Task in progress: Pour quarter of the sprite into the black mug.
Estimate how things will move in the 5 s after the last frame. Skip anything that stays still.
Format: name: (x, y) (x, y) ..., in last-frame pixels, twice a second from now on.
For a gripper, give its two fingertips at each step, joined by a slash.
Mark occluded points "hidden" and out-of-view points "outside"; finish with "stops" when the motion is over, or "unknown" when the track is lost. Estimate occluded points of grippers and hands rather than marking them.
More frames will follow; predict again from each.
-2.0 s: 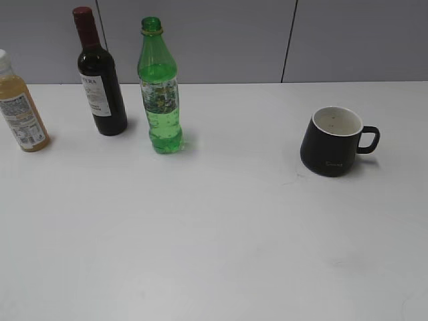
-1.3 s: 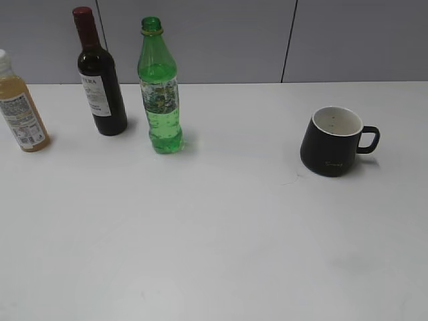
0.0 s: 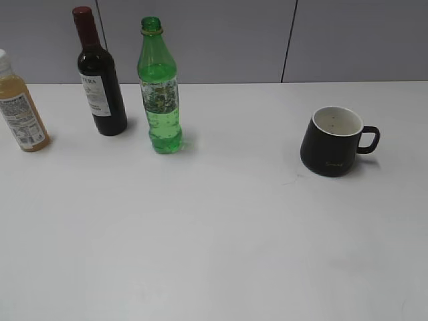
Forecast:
robot's right gripper: outside (422, 96)/outside (397, 136)/outside (388, 157)/outside (380, 144)/(421, 143) (379, 145)/(419, 145) (380, 137)/(419, 137) (373, 144)/(411, 143) (371, 143)/(408, 143) (374, 141)/(411, 141) (374, 145)/(411, 144)

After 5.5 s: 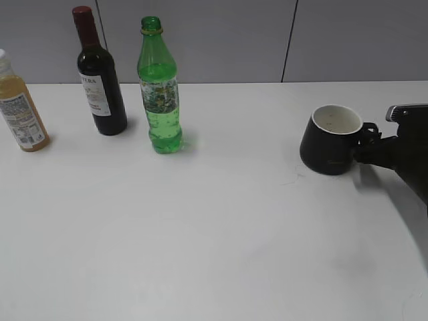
black mug: (335, 140) (334, 140) (333, 139) (334, 143) (337, 151) (314, 151) (278, 147) (244, 150) (214, 169) (184, 187) (169, 204)
robot's right gripper: (367, 133)/(403, 132) (361, 134)/(395, 132) (368, 133)/(370, 133) (368, 134)/(370, 133) (374, 142)/(376, 142) (369, 132)/(372, 132) (326, 133)/(328, 132) (260, 113)/(262, 112) (202, 132)/(203, 131) (176, 154)/(177, 153) (173, 164)/(174, 162)

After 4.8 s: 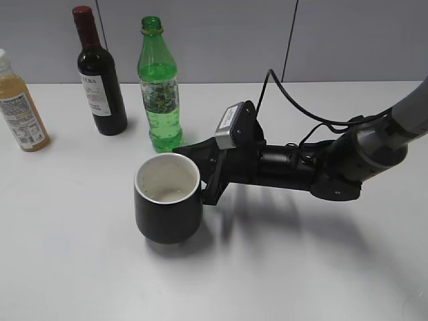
black mug: (169, 197) (170, 208) (167, 209) stops
robot's right gripper: (172, 157)/(173, 156) (174, 167)/(175, 166) (172, 172)/(177, 163) (175, 171)/(183, 159) (204, 158)/(213, 146) (237, 120)/(249, 111) (308, 102)/(326, 97) (356, 85)/(378, 82) (407, 77)/outside outside outside

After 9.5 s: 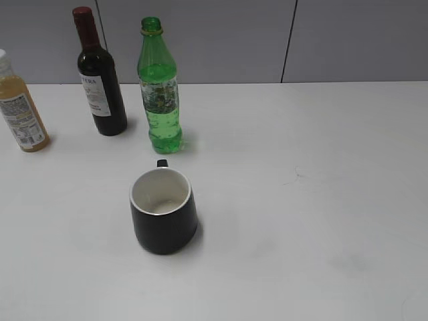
green Sprite bottle: (160, 90) (160, 90) (160, 90) (160, 90) (160, 90) (160, 90) (160, 89) (160, 89) (160, 89) (156, 92) (121, 84)
robot's left gripper: outside outside outside/(12, 75) (45, 66)/(86, 76) (94, 82)/(131, 96) (123, 89)/(157, 102) (142, 92)/(174, 103) (149, 84)/(181, 95) (158, 84)/(183, 92) (160, 86)/(180, 92) (121, 77)/(145, 84)

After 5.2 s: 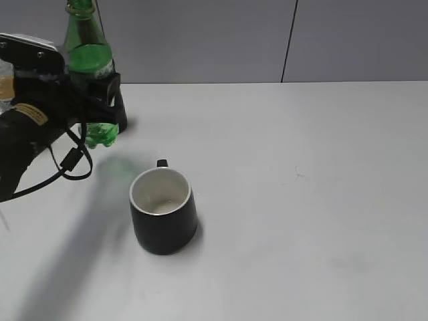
green Sprite bottle: (92, 76) (24, 89) (15, 97) (12, 106) (15, 121) (20, 127) (26, 125) (30, 125) (41, 131) (43, 130) (48, 132)
robot's left gripper: (87, 71)/(115, 79) (6, 85)/(40, 92) outside/(26, 100) outside/(25, 115) outside/(24, 136) (3, 108)/(31, 134) (6, 100)/(32, 128) (8, 104)/(31, 132) (23, 109)/(41, 139) (24, 109)/(39, 139) (32, 107)/(43, 137)

